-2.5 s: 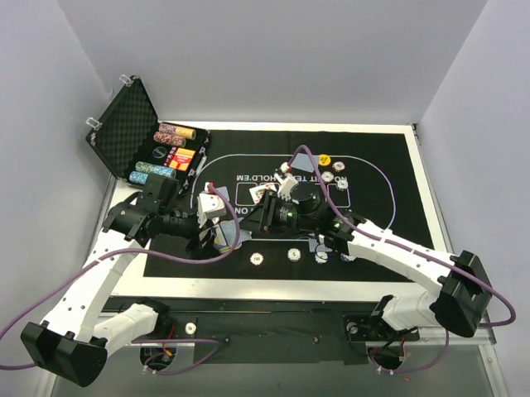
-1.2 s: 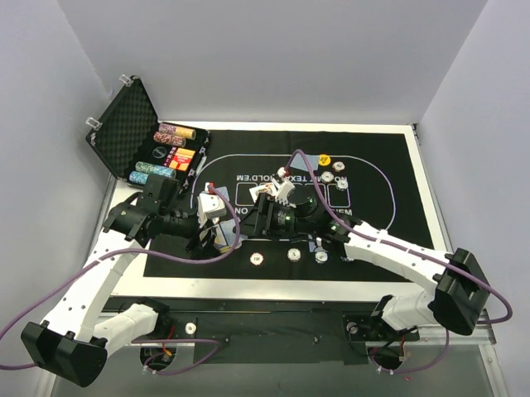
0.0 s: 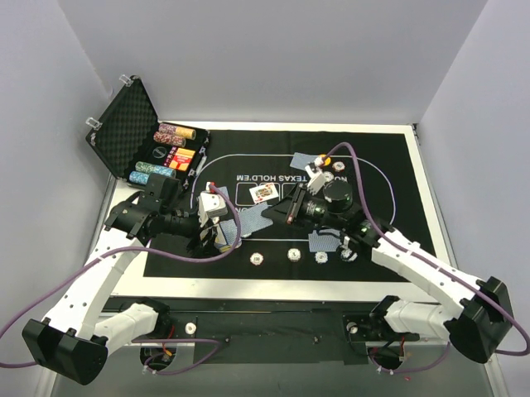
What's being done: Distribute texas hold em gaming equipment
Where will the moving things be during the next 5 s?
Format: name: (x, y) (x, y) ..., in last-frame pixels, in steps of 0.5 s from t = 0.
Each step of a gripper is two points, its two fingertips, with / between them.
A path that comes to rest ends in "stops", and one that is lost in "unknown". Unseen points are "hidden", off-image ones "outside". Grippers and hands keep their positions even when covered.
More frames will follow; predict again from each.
blue-backed playing card: (255, 218) (283, 179) (267, 179) (269, 188) (272, 197) (272, 200) (272, 200) hidden hidden hidden (272, 200)
right gripper: (261, 213)/(263, 215) (286, 172)/(288, 176) (265, 179)/(269, 181) (258, 189)/(265, 191) (251, 200)/(261, 202) (247, 205)/(259, 210) (244, 208)/(253, 217) (236, 207)/(242, 221) (230, 219)/(235, 228) (233, 222)/(237, 229) (239, 224)/(241, 229)

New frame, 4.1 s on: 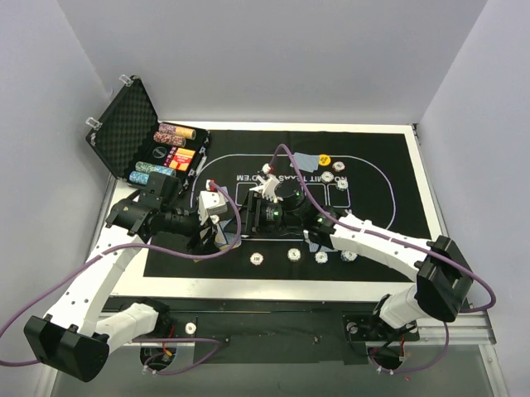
blue-backed playing card: (229, 232) (232, 232) (235, 231) (238, 228) (261, 211) (280, 188) (289, 178) (278, 199) stops
right gripper: (229, 221)/(234, 230) (235, 223)/(238, 229) (240, 225)/(242, 228) (247, 224)/(248, 227) (270, 206)/(272, 209) (284, 186)/(287, 189) (284, 180)/(289, 181) (262, 200)/(270, 199) (262, 192)/(270, 196) (261, 185)/(269, 193) (256, 187)/(265, 197)

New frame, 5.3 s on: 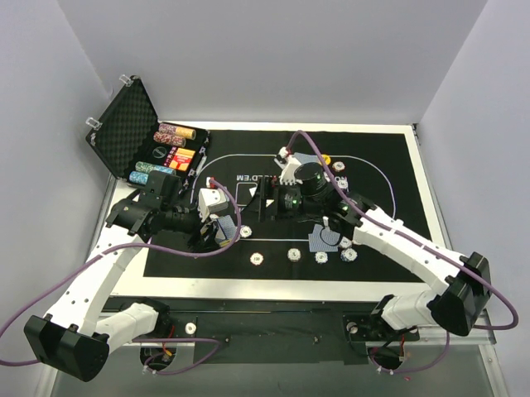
blue-backed playing card: (228, 228) (228, 228) (230, 227) (233, 227) (236, 225) (243, 223) (264, 215) (272, 218) (270, 223) stops
right gripper: (244, 208)/(254, 215) (226, 214)/(234, 222) (231, 216)/(237, 223) (236, 217)/(240, 224) (241, 219)/(243, 224) (246, 220)/(248, 223) (266, 213)/(268, 216) (274, 215)/(276, 217) (275, 215)/(279, 219) (275, 210)/(282, 215) (254, 206)/(260, 215)

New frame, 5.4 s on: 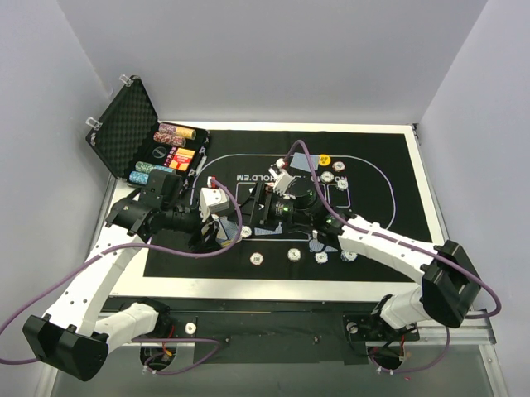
blue-backed playing card: (229, 227) (230, 227) (232, 227) (235, 226) (235, 226) (237, 225) (243, 225) (246, 224) (247, 223) (261, 215) (273, 209)
right gripper: (237, 208)/(241, 220) (230, 218)/(233, 227) (235, 219)/(239, 225) (245, 215)/(249, 222) (238, 221)/(241, 227) (240, 223)/(243, 227) (254, 214)/(257, 220) (257, 214)/(260, 220) (248, 225)/(250, 228) (264, 215)/(265, 217) (277, 208)/(279, 211)

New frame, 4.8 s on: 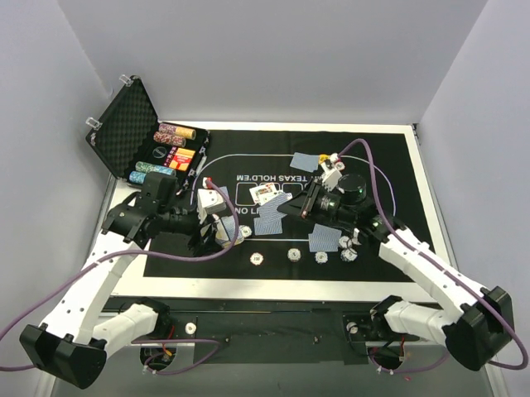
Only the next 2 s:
deck of blue-backed playing cards: (227, 232) (223, 239) (220, 246) (219, 254) (216, 261)
blue-backed playing card: (274, 208) (271, 213) (269, 218) stops
left gripper: (222, 227)/(216, 244) (218, 235)/(212, 251) (216, 243)/(209, 257) (215, 245)/(207, 259) (216, 237)/(206, 249)
right gripper: (277, 208)/(279, 210) (276, 210)/(278, 212) (279, 212)/(284, 215) (289, 210)/(300, 216) (296, 204)/(310, 213)

